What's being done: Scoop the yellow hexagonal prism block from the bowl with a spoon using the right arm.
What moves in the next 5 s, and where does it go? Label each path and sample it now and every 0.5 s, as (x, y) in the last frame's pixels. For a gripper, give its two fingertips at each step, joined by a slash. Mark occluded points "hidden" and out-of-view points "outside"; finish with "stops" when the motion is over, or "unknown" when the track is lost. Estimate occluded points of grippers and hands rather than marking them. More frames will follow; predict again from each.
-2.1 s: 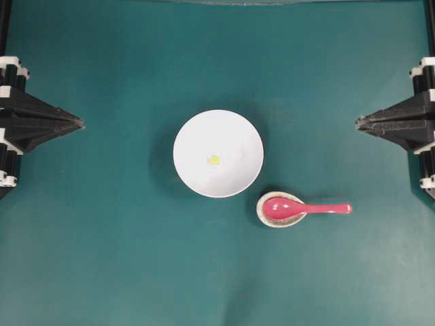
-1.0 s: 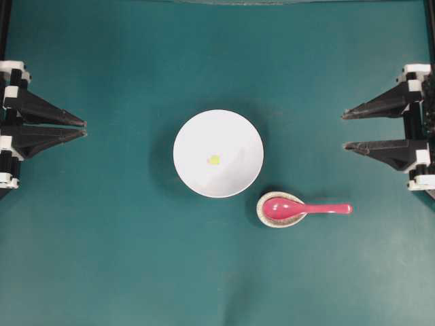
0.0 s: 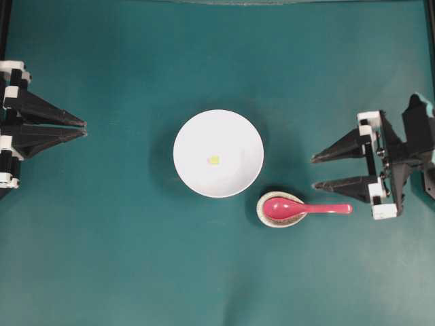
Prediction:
robot's left gripper: (84, 117)/(83, 134) (85, 117)/(83, 134) (87, 118)/(85, 134) (92, 119)/(91, 136) stops
robot's right gripper: (323, 194)/(318, 152) (318, 214)/(312, 174) (320, 223)/(315, 183) (318, 225)/(314, 187) (319, 227)/(314, 189) (318, 226)/(314, 189) (317, 224)/(313, 193) (315, 215)/(313, 191) (317, 218)/(314, 194) (319, 220)/(316, 195) (319, 225)/(315, 190)

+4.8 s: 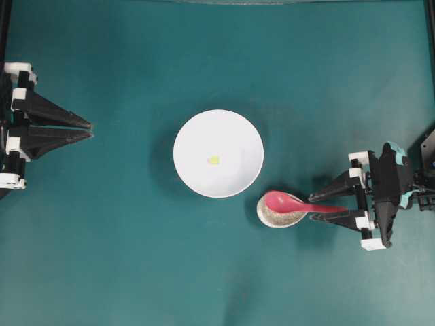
pink spoon: (301, 205) (300, 207) (300, 209) (300, 209) (300, 209) (300, 209) (299, 209) (298, 209) (299, 209) (301, 207) (295, 191)
robot's right gripper: (319, 225)/(315, 190) (320, 224)/(316, 189) (319, 221)/(315, 187) (318, 224)/(314, 189) (319, 226)/(314, 191) (318, 225)/(314, 191) (317, 221)/(314, 194) (316, 221)/(313, 195) (316, 221)/(313, 196) (320, 218)/(317, 193) (321, 205)/(318, 179)

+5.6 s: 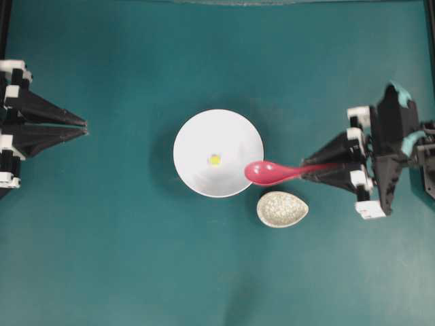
pink spoon: (287, 172) (266, 148) (254, 151) (248, 154) (246, 155) (240, 155) (228, 153) (221, 149) (221, 145) (226, 145) (227, 136)
yellow hexagonal block: (214, 160) (214, 160) (214, 160) (214, 160) (214, 160) (209, 160) (196, 156) (190, 151) (194, 147) (199, 145) (202, 134)
robot's right gripper: (309, 184)/(307, 157) (287, 158)/(289, 134) (268, 163)/(270, 140) (258, 164)/(260, 141) (258, 165)/(261, 142) (250, 164)/(253, 141) (231, 158)/(235, 135) (226, 155)/(230, 133) (224, 153)/(229, 130) (235, 153)/(240, 130) (241, 149)/(245, 125)

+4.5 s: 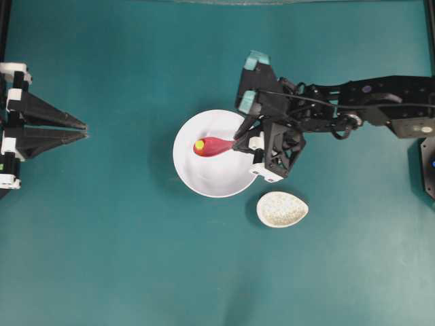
pink spoon: (226, 145) (227, 136) (231, 124) (238, 119) stops
yellow hexagonal block: (199, 145) (202, 134) (205, 122) (209, 116) stops
robot's right gripper: (235, 153)/(240, 130) (241, 149)/(245, 125) (252, 136)/(255, 110) (258, 132)/(262, 105) stops

